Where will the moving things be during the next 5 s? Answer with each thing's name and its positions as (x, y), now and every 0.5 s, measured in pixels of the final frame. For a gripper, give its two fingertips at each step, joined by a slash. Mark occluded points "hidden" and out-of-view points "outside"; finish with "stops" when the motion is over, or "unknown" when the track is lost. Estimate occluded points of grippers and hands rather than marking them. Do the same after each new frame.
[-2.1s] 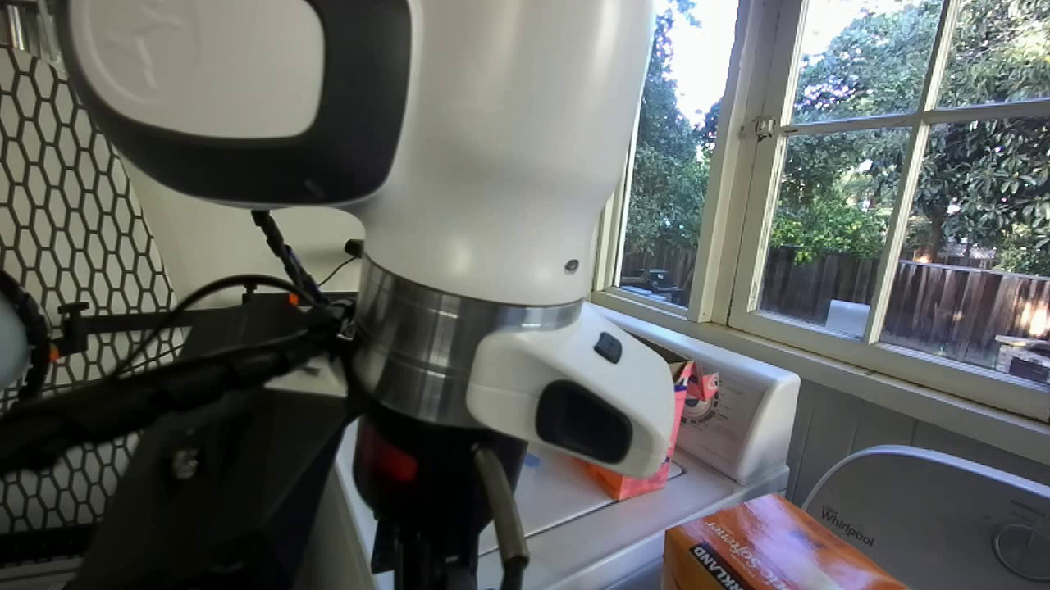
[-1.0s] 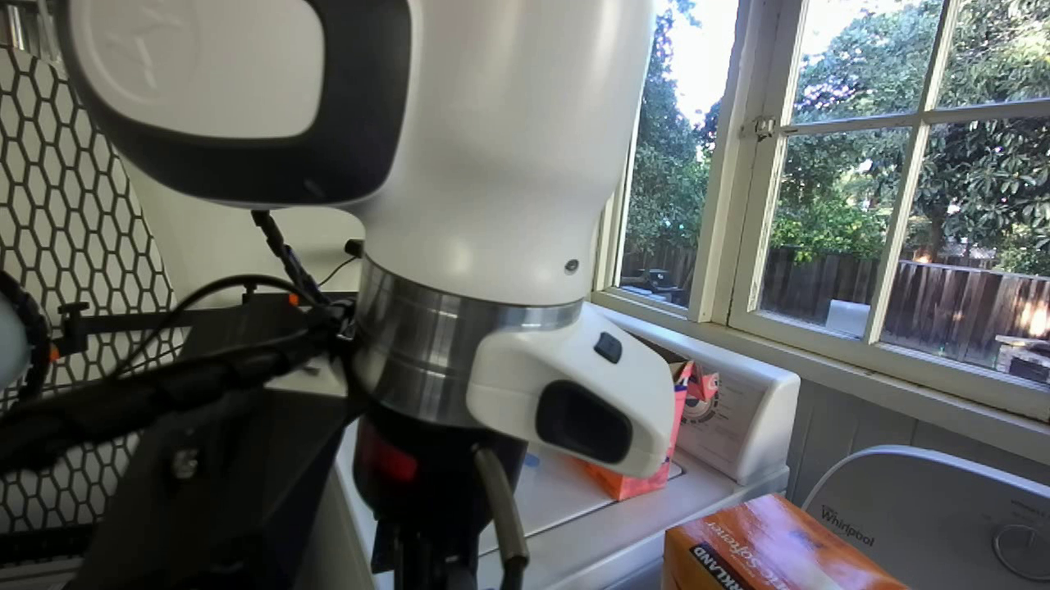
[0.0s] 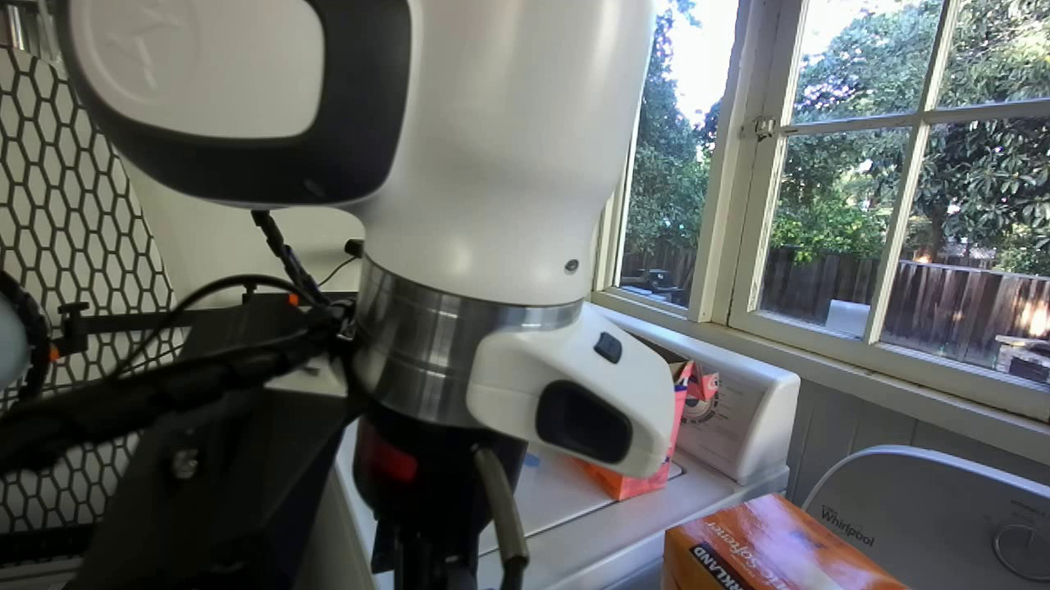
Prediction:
gripper: outside/(389, 572) outside/(389, 572) outside/(389, 572) outside/(391, 568) outside/(449, 497) (477, 550)/(494, 465) (500, 508)/(526, 445) (508, 491)/(532, 432) (544, 474)/(549, 421) (563, 470)/(561, 419) (558, 470)/(559, 421)

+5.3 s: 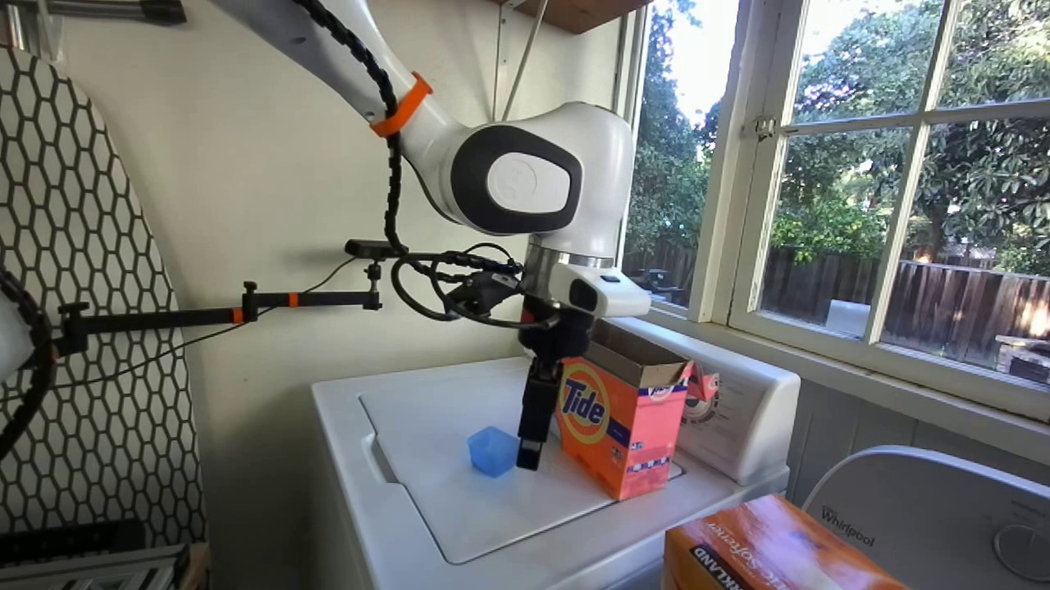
gripper: (530, 466)/(537, 425) (498, 471)/(512, 433) (477, 474)/(490, 439) (471, 464)/(489, 430) (467, 448)/(490, 413) (488, 451)/(511, 415) (500, 457)/(523, 420) (512, 466)/(535, 428) (512, 478)/(536, 440) (508, 485)/(532, 448) (510, 485)/(529, 457)

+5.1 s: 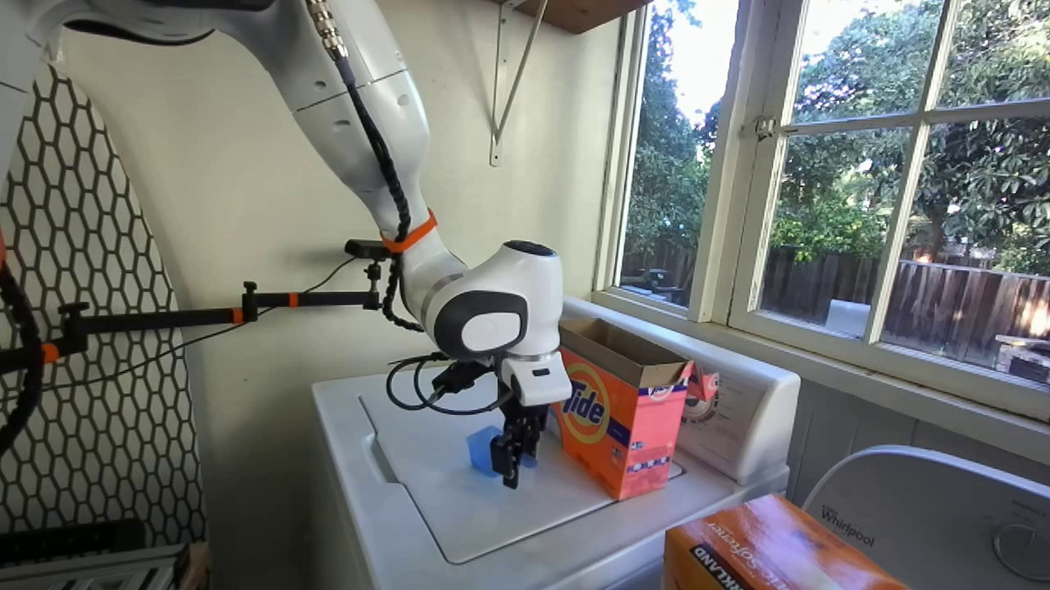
blue plastic scoop: (497, 452) (491, 455) (491, 459) (491, 462) (497, 458) (506, 448) (522, 428) (528, 396) (534, 363) (536, 334) (545, 311)
gripper: (511, 484)/(528, 459) (516, 485)/(528, 467) (523, 477)/(525, 475) (524, 478)/(530, 470) (530, 474)/(533, 470) (540, 460)/(543, 456) (555, 440)/(557, 435) (561, 408)/(563, 403) (572, 367)/(574, 362) (574, 337)/(576, 332) (578, 313)/(580, 308)

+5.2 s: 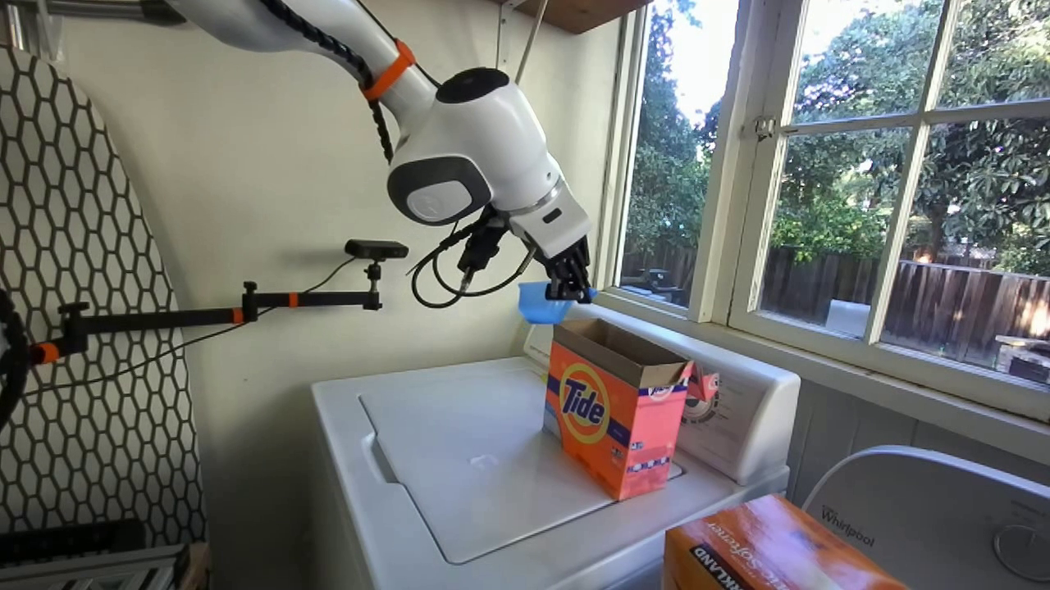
blue plastic scoop: (550, 302) (568, 285) (591, 289) (615, 302) (625, 313) (622, 321) (605, 297) (590, 273) (600, 267) (610, 262) (617, 258)
gripper: (585, 302)/(586, 297) (602, 280)/(603, 275) (625, 280)/(626, 275) (651, 295)/(651, 290) (664, 301)/(664, 295) (660, 304)/(659, 299) (625, 293)/(624, 289) (617, 251)/(616, 248) (630, 231)/(628, 228) (639, 230)/(638, 228) (644, 234)/(642, 232)

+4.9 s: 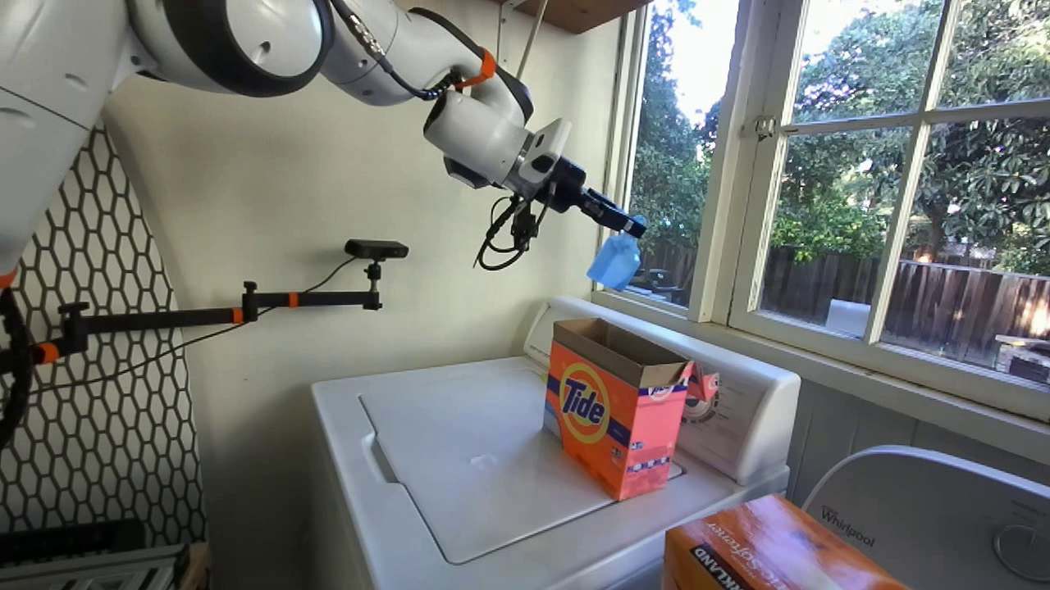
blue plastic scoop: (617, 257) (619, 259) (620, 262) (622, 264) (628, 268) (637, 269) (646, 269) (646, 270) (640, 272) (631, 272) (617, 274)
gripper: (643, 233)/(641, 231) (645, 234)/(643, 232) (646, 235)/(645, 234) (648, 234)/(646, 234) (653, 238)/(651, 239) (661, 238)/(659, 238) (670, 238)/(668, 239) (673, 236)/(671, 237) (662, 239)/(660, 240) (652, 239)/(650, 241) (636, 242)/(634, 243)

